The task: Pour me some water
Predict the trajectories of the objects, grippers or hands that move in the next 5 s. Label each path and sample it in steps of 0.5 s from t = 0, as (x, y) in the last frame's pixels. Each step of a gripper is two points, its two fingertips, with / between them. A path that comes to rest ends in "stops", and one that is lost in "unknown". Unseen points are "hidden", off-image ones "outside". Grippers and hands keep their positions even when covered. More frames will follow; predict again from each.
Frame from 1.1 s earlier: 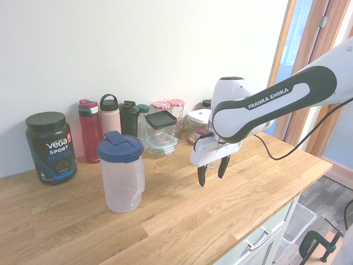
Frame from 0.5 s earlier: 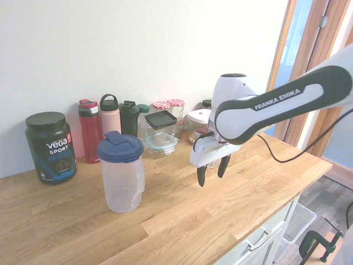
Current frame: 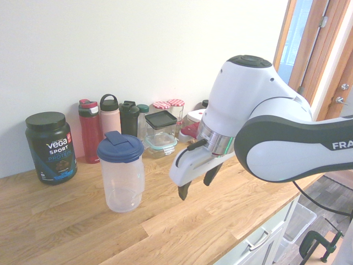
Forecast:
clear pitcher with blue lid: (122, 172) (122, 172) (122, 172) (122, 172) (134, 169) (156, 164) (179, 160) (204, 151) (231, 141) (255, 131) (250, 127)
robot gripper: (183, 200)/(207, 185) (136, 186)/(163, 175) (127, 185)/(150, 175) (132, 180)/(146, 175) (148, 175)/(156, 172) (171, 170)/(177, 167) (194, 164)/(198, 162) (220, 152)/(223, 150) (247, 138)/(248, 136) (271, 124)/(271, 122) (261, 117)/(261, 115)

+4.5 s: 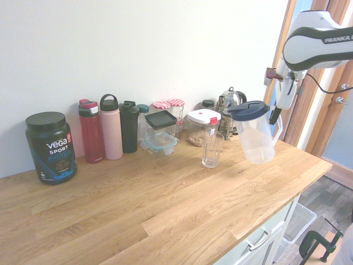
clear pitcher with blue lid: (255, 131) (250, 127) (250, 127) (258, 131) (266, 134) (256, 138) (241, 142) (225, 147) (182, 164) (152, 169) (141, 170)
robot gripper: (272, 125)/(272, 122) (262, 118)/(262, 115) (260, 116)/(260, 113) (271, 121)/(270, 119) (281, 127)/(281, 124) (273, 134)/(273, 132) (257, 142)/(258, 140) (241, 150)/(243, 149) (196, 175)/(199, 173) (164, 179)/(167, 177) (151, 180)/(157, 177)

